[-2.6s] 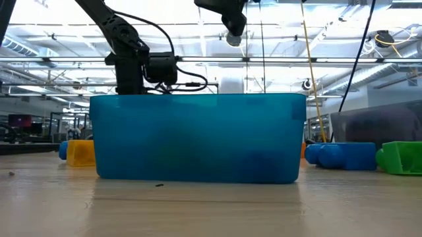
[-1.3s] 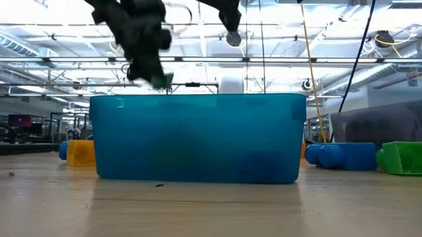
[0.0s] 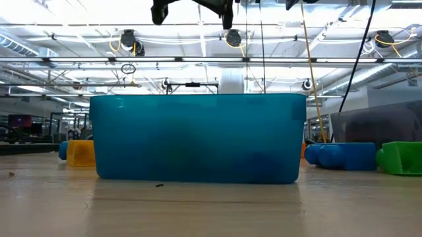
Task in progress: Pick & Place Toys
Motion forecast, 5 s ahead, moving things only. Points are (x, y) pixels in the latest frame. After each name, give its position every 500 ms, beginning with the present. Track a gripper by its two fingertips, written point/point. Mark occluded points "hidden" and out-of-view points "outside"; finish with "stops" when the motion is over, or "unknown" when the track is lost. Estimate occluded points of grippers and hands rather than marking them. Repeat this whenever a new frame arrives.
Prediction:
green toy block: hidden hidden hidden hidden hidden hidden (253, 37) (247, 88) hidden hidden hidden
robot's left gripper: outside outside outside outside outside outside outside (102, 3)/outside (89, 84)/(94, 74) (102, 113)/(118, 110) (108, 137)/(130, 137)
robot's right gripper: outside outside outside outside outside outside (218, 26)/(218, 44) (218, 113)/(224, 125) (178, 66)/(188, 98) outside outside

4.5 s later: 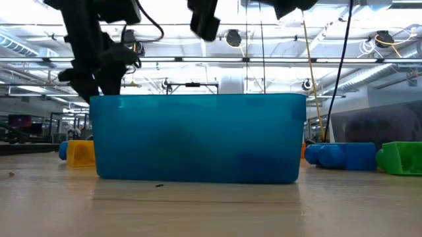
robot's left gripper: (102, 113)/(118, 110) (108, 137)/(130, 137) (104, 148)/(123, 149) (106, 148)/(121, 149) (100, 159)/(115, 161) (108, 149)/(117, 149) (150, 75)/(156, 66) outside outside outside outside

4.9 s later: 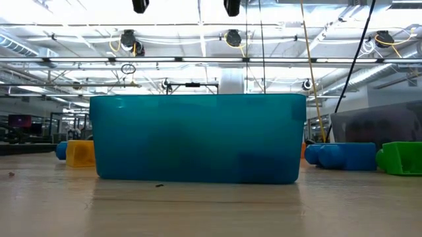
robot's right gripper: outside outside outside outside outside outside outside outside outside (226, 74)/(231, 88) (220, 116)/(229, 132)

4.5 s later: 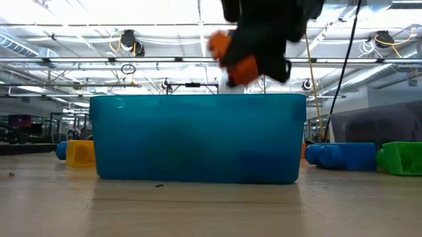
orange toy block: (298, 151) hidden hidden hidden hidden hidden hidden hidden hidden hidden (253, 67)
robot's right gripper: (226, 74)/(231, 88) (220, 116)/(229, 132) outside/(150, 24) (204, 13)/(211, 38) (275, 94)/(286, 97) (278, 124)/(286, 123) (275, 126)/(286, 125) (283, 141)/(295, 139) (277, 150)/(289, 151) (274, 141)/(281, 142) (246, 63)/(250, 73)

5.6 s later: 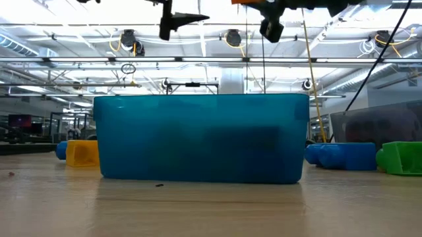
orange toy block: (245, 0) (242, 17) (247, 36) (250, 43) (252, 45) (253, 41) (212, 13) (189, 14) (179, 36) (179, 75) (160, 78)
robot's left gripper: (211, 14)/outside (222, 23)/outside (225, 45)/(237, 14) (249, 52)/(260, 20) (251, 51)/(258, 33) (250, 45)/(256, 31) (216, 14)/(221, 1) (176, 3)/outside (184, 49)/(196, 32) (184, 87)/(194, 75) (164, 92)/(169, 83)
robot's right gripper: outside (236, 16)/(237, 26) (241, 37)/(243, 43) (246, 46)/(247, 50) (248, 49)/(249, 54) (254, 43)/(255, 50) (271, 16)/(272, 28) (279, 31)/(280, 44) (280, 42)/(279, 59) stops

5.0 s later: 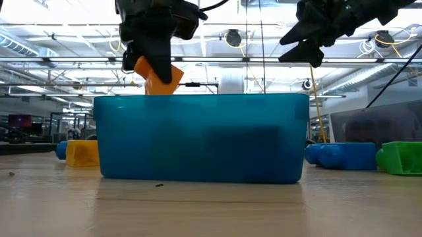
robot's left gripper: (164, 92)/(169, 83) (165, 92)/(169, 83) (166, 93)/(173, 81) (172, 69)/(181, 52) (151, 59)/(156, 44) (160, 55)/(163, 43) (150, 13)/outside (147, 4)/outside (158, 7)/outside (160, 11)/outside (160, 11)/outside
robot's right gripper: (280, 43)/(279, 59) (279, 44)/(279, 59) (279, 44)/(279, 59) (279, 43)/(279, 59) (276, 28)/(276, 50) (241, 28)/(248, 46) (232, 86)/(246, 90) (239, 113)/(254, 116) (241, 115)/(256, 118) (237, 116)/(257, 122) (234, 114)/(254, 121)

